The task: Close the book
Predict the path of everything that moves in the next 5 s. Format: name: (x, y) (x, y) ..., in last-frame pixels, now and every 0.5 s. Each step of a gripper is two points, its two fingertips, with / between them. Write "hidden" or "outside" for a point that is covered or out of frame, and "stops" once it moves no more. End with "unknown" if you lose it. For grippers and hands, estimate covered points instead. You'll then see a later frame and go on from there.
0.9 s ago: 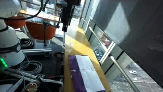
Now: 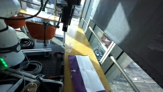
gripper: (65, 31)/(68, 25) (75, 38)/(76, 30) (91, 48)/(91, 38) (103, 67)/(103, 55) (101, 80)/(101, 67) (99, 88)/(97, 74) outside/(95, 81) outside/(98, 85) outside/(100, 83) outside/(99, 83) (101, 90)/(100, 84)

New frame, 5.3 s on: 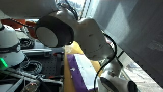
purple folder book with white pages: (83, 71) (86, 72) (93, 81) (96, 84) (92, 80) (89, 77) (87, 75) (87, 75) (87, 74) (86, 74) (84, 75)
gripper: (100, 88)/(100, 86) (105, 88)/(105, 88) (117, 84)/(117, 84) (125, 76)/(125, 76) (116, 72)/(116, 72) (109, 69)/(109, 69) (105, 65)/(105, 65) (104, 63)/(104, 63) (105, 64)/(103, 61) (108, 61)/(103, 55) (102, 52)/(99, 46)

